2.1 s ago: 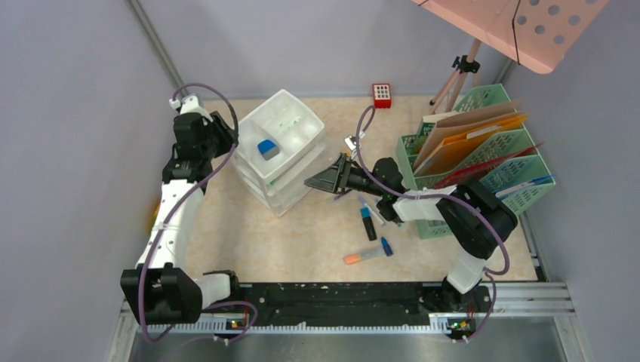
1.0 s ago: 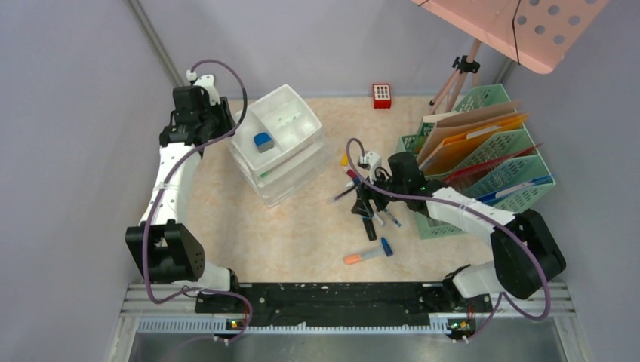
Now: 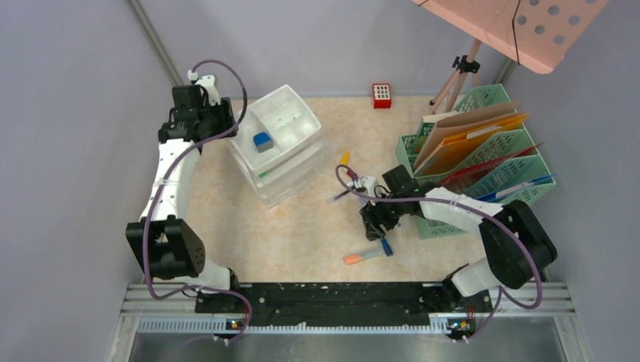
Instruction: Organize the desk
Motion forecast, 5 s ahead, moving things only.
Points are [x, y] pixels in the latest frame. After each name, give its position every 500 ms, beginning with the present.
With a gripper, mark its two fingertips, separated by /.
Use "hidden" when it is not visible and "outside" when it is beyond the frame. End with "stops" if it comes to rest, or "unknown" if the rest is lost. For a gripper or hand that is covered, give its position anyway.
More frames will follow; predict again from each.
black highlighter with blue cap: [368, 223] [367, 223] [367, 222] [354, 201] [335, 161] [326, 146] hidden hidden hidden hidden hidden
robot's left gripper: [220, 129]/[237, 127] [220, 129]/[237, 127] [220, 129]/[237, 127] [215, 126]/[235, 124] [208, 117]/[231, 115] [206, 116]/[229, 114] [205, 116]/[228, 114] [204, 116]/[228, 114] [203, 116]/[227, 114] [201, 116]/[225, 114] [196, 112]/[225, 109]
robot's right gripper: [367, 236]/[376, 224] [361, 232]/[369, 220] [363, 224]/[368, 217] [350, 210]/[353, 205] [333, 155]/[334, 148] [324, 147]/[323, 140] [314, 149]/[312, 142] [306, 156]/[303, 150] [305, 158]/[299, 147] [303, 155]/[296, 140] [330, 178]/[325, 155]

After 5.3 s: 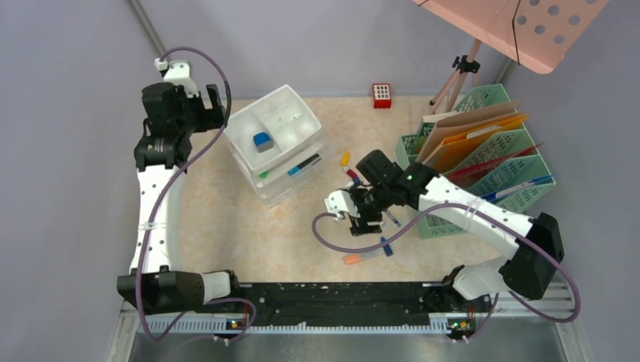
orange highlighter: [363, 256] [363, 256] [363, 256] hidden hidden hidden hidden hidden hidden [295, 156] [295, 156]
robot's left gripper: [191, 113]/[223, 109] [192, 115]/[224, 112] [192, 116]/[224, 112] [192, 116]/[224, 112] [189, 116]/[222, 113] [191, 119]/[223, 115] [190, 117]/[223, 114] [191, 117]/[223, 114] [204, 118]/[234, 115] [214, 115]/[239, 114] [226, 118]/[244, 117]
robot's right gripper: [355, 235]/[347, 213] [368, 262]/[361, 241] [364, 261]/[360, 246] [356, 256]/[355, 252] [317, 192]/[315, 187] [302, 165]/[299, 160] [299, 162]/[295, 156] [298, 158]/[292, 144] [313, 148]/[311, 131] [330, 186]/[328, 171] [316, 184]/[314, 172]

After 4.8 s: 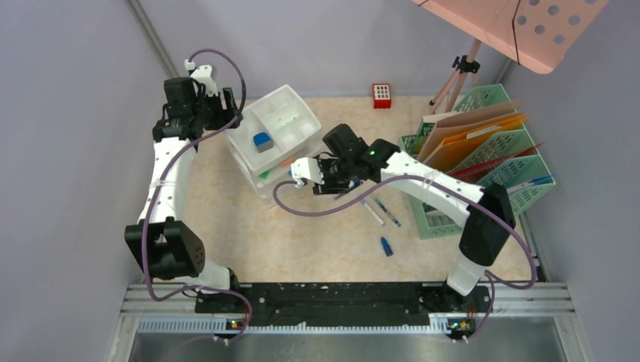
black highlighter with blue cap: [304, 165] hidden hidden hidden [297, 152] stops
robot's right gripper: [325, 190]/[323, 177] [306, 174]/[304, 162] [297, 172]/[297, 161] [303, 182]/[307, 161] [306, 189]/[314, 179] [295, 179]/[300, 178] [296, 168]/[300, 170] [297, 169]/[300, 172] [298, 171]/[301, 173] [297, 165]/[299, 169] [298, 163]/[298, 167]

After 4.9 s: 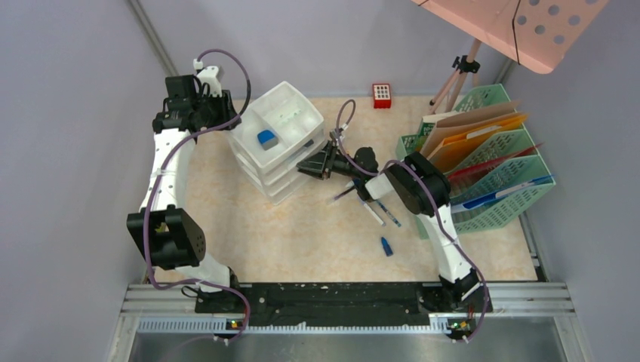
white drawer organizer: [277, 142] [278, 140] [279, 134] [276, 128] [275, 134] [274, 139] stops
robot's right gripper: [297, 164]/[298, 168] [301, 162]/[301, 166] [302, 167]/[302, 171] [309, 168]/[309, 170] [310, 156]/[311, 159] [309, 157]/[311, 160] stops

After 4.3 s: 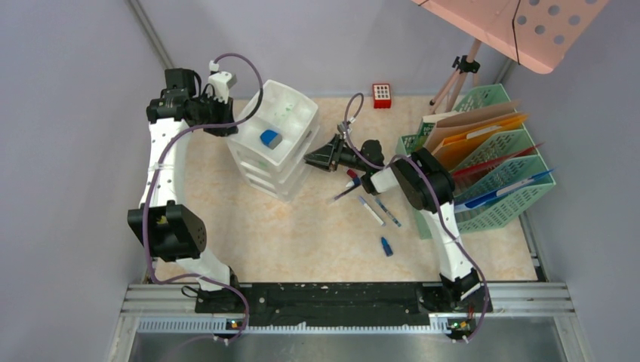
black highlighter with blue cap: hidden hidden hidden [304, 146] [303, 147] [301, 148] [295, 154] [291, 157] stops
robot's left gripper: [236, 129]/[238, 130] [236, 129]/[238, 130] [236, 130]/[238, 131] [234, 129]/[236, 130] [233, 129]/[235, 130] [231, 130]/[233, 131] [223, 132]/[225, 133] [222, 131]/[224, 133] [213, 116]/[226, 126] [207, 111]/[223, 123] [204, 115]/[222, 126]
robot's right gripper: [304, 157]/[304, 160] [306, 160]/[306, 163] [308, 162]/[308, 165] [311, 163]/[311, 167] [315, 171]/[316, 174] [323, 181]/[328, 180] [337, 174]/[347, 163] [348, 181]/[358, 166] [345, 176]/[353, 165] [348, 180]/[354, 173] [350, 175]/[352, 172]

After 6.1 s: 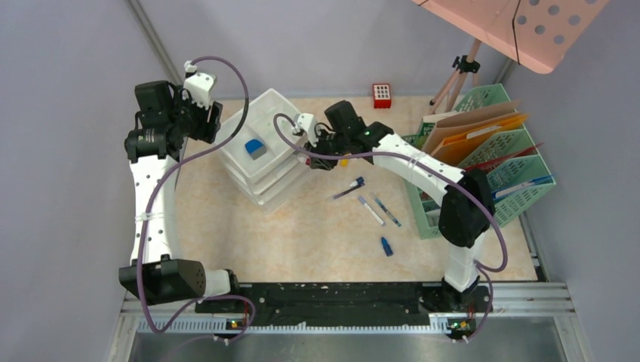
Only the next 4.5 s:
robot's right gripper: [311, 166]/[312, 162] [311, 165]/[313, 159] [310, 169]/[314, 156] [332, 147]/[347, 128] [342, 152]/[361, 141] [336, 150]/[352, 145] [333, 162]/[348, 155] [331, 157]/[348, 148] [331, 159]/[347, 150] [334, 161]/[349, 153]

